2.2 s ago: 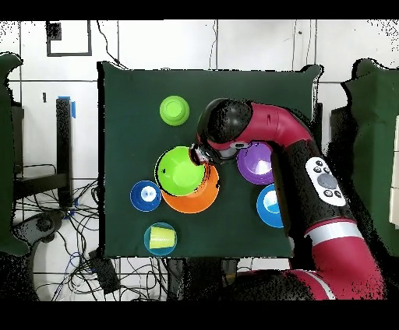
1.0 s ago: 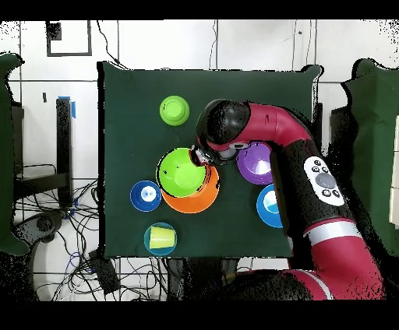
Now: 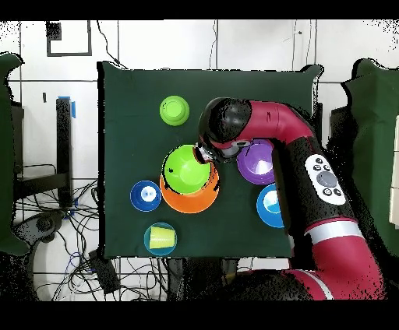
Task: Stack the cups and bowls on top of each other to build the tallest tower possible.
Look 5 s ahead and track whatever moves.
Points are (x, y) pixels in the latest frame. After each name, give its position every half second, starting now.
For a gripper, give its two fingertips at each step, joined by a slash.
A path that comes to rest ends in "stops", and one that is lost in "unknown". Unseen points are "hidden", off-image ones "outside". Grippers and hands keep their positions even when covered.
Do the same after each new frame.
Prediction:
gripper: (208, 160)/(208, 160) (209, 160)/(209, 160) (209, 160)/(209, 160) (210, 157)/(210, 157) (205, 159)/(216, 154) (203, 160)/(214, 154) (205, 157)/(216, 151) (211, 147)/(224, 141) (212, 129)/(225, 123) (204, 109)/(217, 103) (200, 104)/(212, 99)

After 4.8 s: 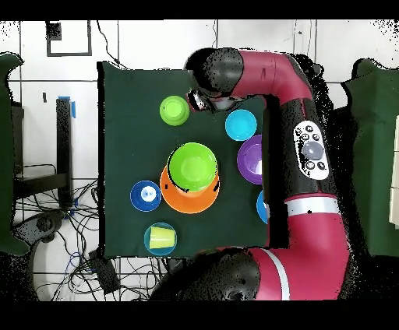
gripper: (201, 105)/(213, 100) (200, 103)/(212, 98) (200, 101)/(212, 97) (196, 93)/(208, 88) (197, 88)/(209, 83) (207, 86)/(219, 81) (219, 81)/(232, 76) (231, 77)/(245, 71) (234, 85)/(247, 80) (235, 95)/(248, 90) (245, 102)/(258, 97)

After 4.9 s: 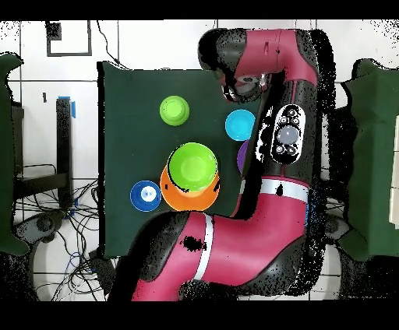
gripper: (245, 102)/(258, 97) (249, 101)/(262, 96) (247, 102)/(260, 97) (246, 105)/(259, 99) (247, 104)/(260, 99) (249, 101)/(262, 96) (246, 101)/(259, 96) (235, 96)/(248, 92) (218, 87)/(232, 83) (204, 88)/(218, 85) (194, 102)/(208, 101)

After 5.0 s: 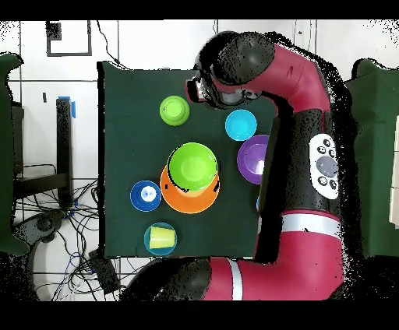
gripper: (196, 99)/(210, 98) (188, 114)/(201, 113) (190, 131)/(205, 130) (200, 161)/(216, 158) (212, 179)/(227, 177) (219, 194)/(234, 192) (222, 200)/(236, 198) (223, 211)/(237, 209) (227, 211)/(241, 210) (228, 209)/(242, 208) (228, 215)/(241, 214)

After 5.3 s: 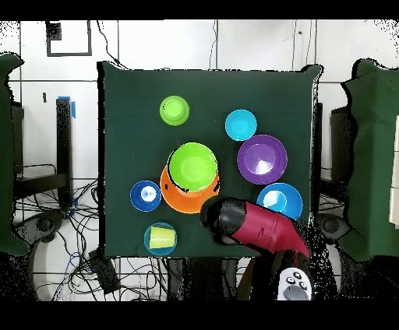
gripper: (222, 225)/(235, 224) (207, 232)/(220, 232) (193, 230)/(207, 231) (181, 224)/(194, 224) (166, 218)/(179, 217) (152, 221)/(165, 221) (156, 215)/(168, 215) (164, 216)/(176, 216) (158, 221)/(170, 221) (159, 220)/(171, 220) (164, 222)/(176, 223)

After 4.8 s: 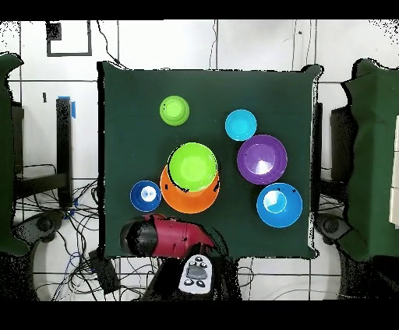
small teal bowl: hidden hidden hidden (161, 239) (161, 239) (161, 239) (160, 239) (160, 240) (157, 240) (154, 242) (150, 247)
yellow cup: hidden hidden hidden hidden (162, 238) (162, 238) (161, 238) (160, 238) (158, 239) (155, 241) (150, 244)
gripper: (161, 221)/(173, 221) (166, 224)/(178, 225) (166, 229)/(178, 230) (165, 232)/(177, 233) (161, 235)/(173, 236) (162, 233)/(174, 234) (168, 230)/(179, 231) (171, 232)/(182, 235) (169, 234)/(180, 236) (166, 234)/(177, 236) (164, 241)/(175, 243)

